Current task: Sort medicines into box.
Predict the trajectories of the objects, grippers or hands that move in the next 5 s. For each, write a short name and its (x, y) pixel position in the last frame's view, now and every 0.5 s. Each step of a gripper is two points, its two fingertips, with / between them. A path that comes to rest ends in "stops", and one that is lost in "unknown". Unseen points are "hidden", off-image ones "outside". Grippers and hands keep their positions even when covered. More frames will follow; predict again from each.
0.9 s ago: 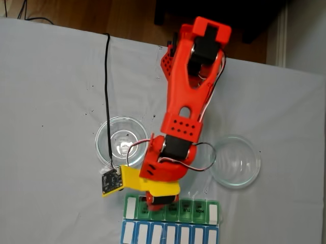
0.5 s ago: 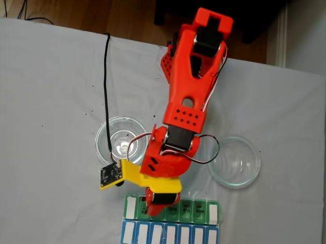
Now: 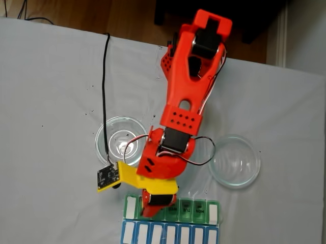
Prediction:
red and yellow gripper: (142, 216)/(142, 211) (141, 213)/(141, 209) (145, 206)/(144, 203) (144, 207)/(144, 204) (143, 208)/(142, 205) (151, 205)/(151, 201) (171, 175)/(171, 169) (175, 141)/(174, 136) (177, 127)/(176, 122) stops

